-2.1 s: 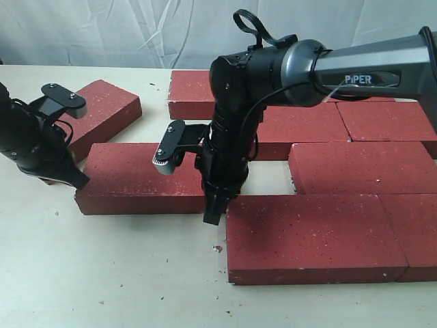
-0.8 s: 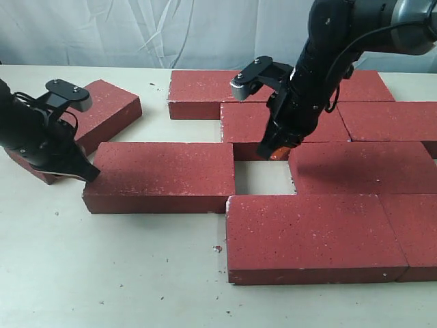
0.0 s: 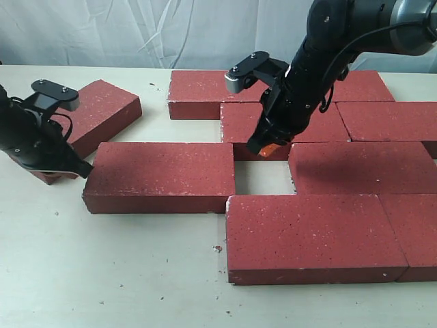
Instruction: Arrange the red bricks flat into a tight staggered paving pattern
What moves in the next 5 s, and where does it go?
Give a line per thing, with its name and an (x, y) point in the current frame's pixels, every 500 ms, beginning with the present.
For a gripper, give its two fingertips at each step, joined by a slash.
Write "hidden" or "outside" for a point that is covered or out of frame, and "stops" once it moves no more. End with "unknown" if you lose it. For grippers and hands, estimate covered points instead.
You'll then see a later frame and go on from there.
red brick: (161, 176) (178, 176) (190, 176) (204, 176) (220, 177) (228, 177) stops
red brick: (72, 129) (72, 129) (72, 129) (72, 129) (72, 129) (72, 129) (72, 129) (72, 129) (72, 129) (70, 131) (69, 138)
robot's left gripper: (79, 173)/(80, 173) (102, 173)/(102, 173) (122, 178)/(122, 178) (133, 180)/(133, 180) (146, 182)/(146, 182) (160, 186)/(160, 186) (146, 182)/(147, 182) (120, 77)/(120, 78) (84, 50)/(84, 50) (104, 84)/(104, 84) (125, 96)/(125, 96)
robot's right gripper: (261, 152)/(261, 152) (262, 149)/(262, 149) (263, 149)/(263, 149) (263, 149)/(263, 149) (263, 149)/(263, 149) (263, 149)/(263, 149) (263, 149)/(263, 149) (258, 146)/(258, 146) (250, 140)/(250, 140) (249, 138)/(249, 138) (248, 137)/(248, 137)

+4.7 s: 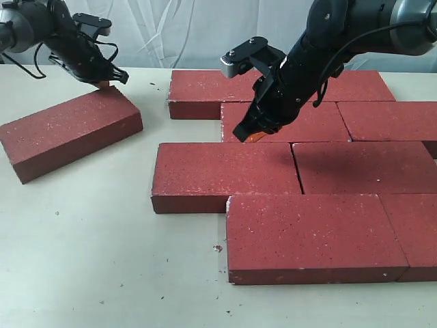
red brick: (68, 132) (69, 141) (69, 142) (69, 142) (68, 142) (74, 140) (84, 137) (93, 134) stops
robot's left gripper: (111, 88)/(111, 88) (127, 104)/(127, 104) (93, 61)/(93, 61) (0, 94)/(0, 94) outside (23, 147)/(24, 147) (19, 138)/(19, 138) (17, 132)/(17, 132) (34, 141)/(34, 141) (38, 140)/(38, 140) (40, 137)/(40, 137)
robot's right gripper: (249, 137)/(249, 137) (248, 137)/(248, 137) (249, 137)/(249, 137) (248, 140)/(248, 140) (238, 146)/(238, 146) (236, 137)/(236, 137) (228, 120)/(228, 120) (183, 107)/(183, 107) (175, 115)/(175, 115) (161, 126)/(161, 126) (162, 130)/(162, 130)

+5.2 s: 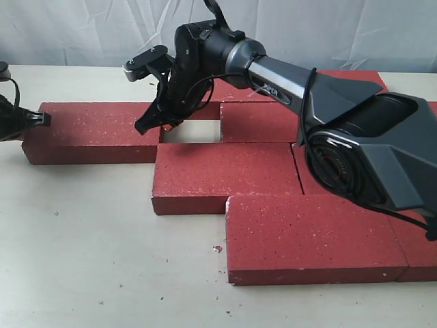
red brick: (95, 133) (102, 132) (119, 132) (120, 132) (120, 132) (120, 132) (122, 132) (141, 132) (157, 131) stops
robot's left gripper: (40, 137)/(41, 137) (42, 135)/(42, 135) (59, 132)/(59, 132) (59, 131)/(59, 131) (58, 130)/(58, 130) (58, 131)/(58, 131) (62, 133)/(63, 133) (85, 132)/(85, 132) (100, 134)/(100, 134) stops
robot's right gripper: (163, 129)/(163, 129) (165, 128)/(165, 128) (189, 126)/(189, 126) (211, 104)/(211, 104) (225, 88)/(225, 88) (283, 88)/(283, 88) (300, 103)/(300, 103) (296, 97)/(296, 97) stops

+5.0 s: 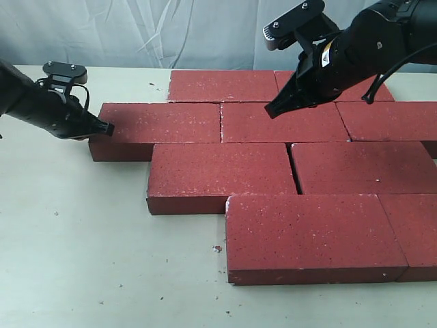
robot's left gripper: (100, 135)/(100, 135) (94, 130)/(98, 131) (70, 119)/(72, 119) (101, 68)/(102, 68) (4, 33)/(4, 33) outside outside outside outside outside outside
robot's right gripper: (296, 97)/(296, 97) (294, 97)/(294, 97) (294, 97)/(294, 97) (322, 62)/(322, 62) outside outside outside outside outside stops

